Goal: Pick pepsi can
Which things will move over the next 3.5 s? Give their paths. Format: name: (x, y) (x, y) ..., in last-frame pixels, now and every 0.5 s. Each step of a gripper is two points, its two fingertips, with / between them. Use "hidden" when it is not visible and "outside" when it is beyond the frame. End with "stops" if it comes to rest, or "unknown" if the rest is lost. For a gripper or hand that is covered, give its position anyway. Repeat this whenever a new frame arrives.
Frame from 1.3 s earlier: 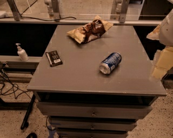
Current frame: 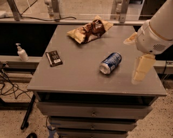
blue Pepsi can: (110, 63) (110, 63) (110, 63) (110, 62) (108, 60) (107, 58) (105, 55) (105, 53)
robot gripper: (124, 42)/(135, 82) (112, 46)/(126, 83) (103, 48)/(121, 82) (98, 49)/(116, 78) (97, 51)/(111, 73) (97, 53)/(107, 68) (95, 51)/(104, 64) (94, 49)/(104, 62)

